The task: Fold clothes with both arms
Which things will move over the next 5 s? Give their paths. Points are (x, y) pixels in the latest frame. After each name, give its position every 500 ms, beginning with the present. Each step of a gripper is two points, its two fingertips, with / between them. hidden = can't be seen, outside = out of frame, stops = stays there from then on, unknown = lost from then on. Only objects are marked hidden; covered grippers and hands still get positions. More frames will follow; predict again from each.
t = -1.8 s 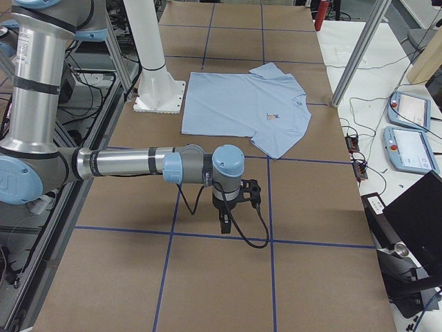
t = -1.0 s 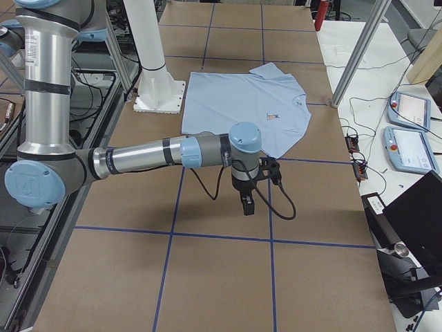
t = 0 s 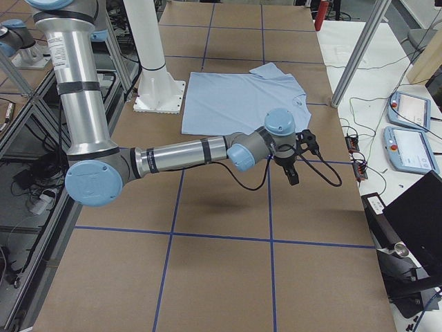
robot's right gripper: (283, 163)/(292, 182) (285, 142)/(288, 158) (281, 149)/(283, 161) (277, 152)/(279, 161) (276, 154)/(277, 162) (276, 156)/(276, 158) (279, 148)/(279, 148) (277, 123)/(277, 123) (273, 112)/(273, 113) (273, 111)/(273, 112) (279, 102)/(278, 109)

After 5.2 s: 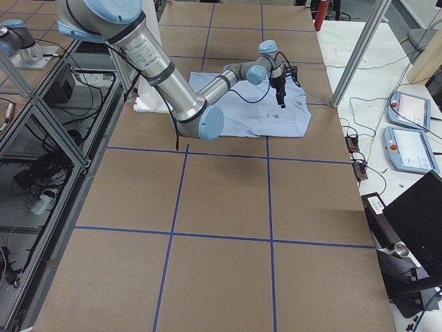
robot's left gripper: outside (272, 8)/(268, 13) (275, 36)/(274, 40) (273, 54)/(272, 59) (274, 59)/(273, 64) (271, 64)/(270, 68) (270, 66)/(270, 68) (271, 67)/(271, 67) (272, 69)/(272, 70) (271, 79)/(271, 79) (271, 83)/(272, 84)
robot's right gripper: (284, 97)/(283, 108) (300, 101)/(303, 114) (306, 119)/(313, 134) (305, 122)/(313, 138) stops

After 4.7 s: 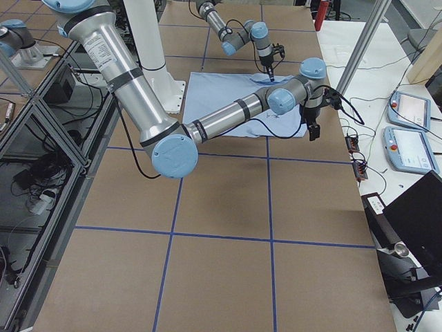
robot's left gripper: (272, 81)/(272, 81) (271, 83)/(271, 84) (263, 69)/(262, 76) (244, 61)/(242, 67) (219, 63)/(218, 67) (198, 69)/(198, 74) (194, 72)/(194, 77) stops
robot's right gripper: (304, 124)/(312, 140) (302, 124)/(310, 139) (280, 116)/(285, 131) (239, 107)/(238, 121) (208, 107)/(204, 121) (200, 108)/(196, 122) stops

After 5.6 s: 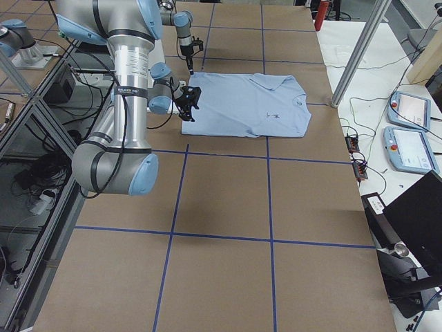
robot's right gripper: (198, 109)/(193, 122) (192, 118)/(188, 127) (191, 124)/(187, 132) (189, 126)/(185, 133) (188, 126)/(185, 133) (187, 128)/(185, 134) (186, 131)/(186, 131) (187, 130)/(187, 130) (186, 129)/(186, 129) (186, 125)/(182, 133) (186, 127)/(183, 133)

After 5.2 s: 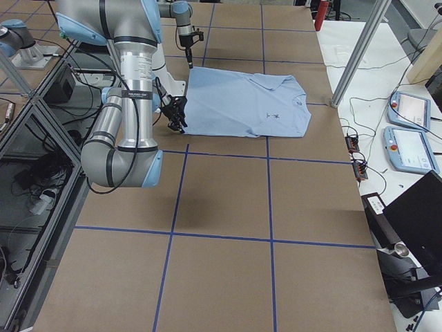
light blue t-shirt: (245, 104) (245, 104) (245, 104) (244, 102) (242, 99) (243, 97) (249, 99) (256, 101) (258, 102) stops
robot's left gripper: (191, 70)/(191, 70) (191, 69)/(191, 70) (191, 69)/(191, 70) (191, 69)/(191, 69) (190, 61)/(190, 61) (193, 35)/(193, 35) (220, 31)/(220, 31) (249, 41)/(249, 41) (267, 60)/(267, 60) (273, 69)/(273, 69) (273, 71)/(273, 71)
robot's right gripper: (186, 127)/(184, 133) (186, 130)/(185, 134) (186, 131)/(185, 133) (186, 131)/(186, 132) (187, 117)/(187, 117) (193, 96)/(193, 96) (219, 86)/(219, 86) (258, 96)/(258, 96) (282, 112)/(282, 112) (284, 124)/(284, 125) (281, 127)/(281, 127)

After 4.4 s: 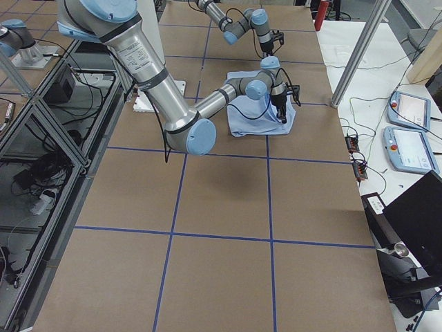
light blue t-shirt: (260, 104) (260, 104) (260, 104) (260, 104) (260, 104) (260, 104) (260, 104) (260, 104) (261, 101) (265, 92) (269, 84)
robot's left gripper: (273, 68)/(273, 68) (273, 71)/(273, 71) (273, 71)/(273, 71) (271, 66)/(270, 71) (249, 65)/(246, 71) (234, 73)/(232, 79) (232, 74)/(231, 79) (231, 77)/(231, 78) (231, 73)/(231, 73) (253, 60)/(253, 60) (286, 56)/(286, 56)
robot's right gripper: (284, 122)/(284, 123) (281, 127)/(281, 127) (282, 128)/(281, 128) (283, 122)/(282, 128) (283, 115)/(283, 126) stops

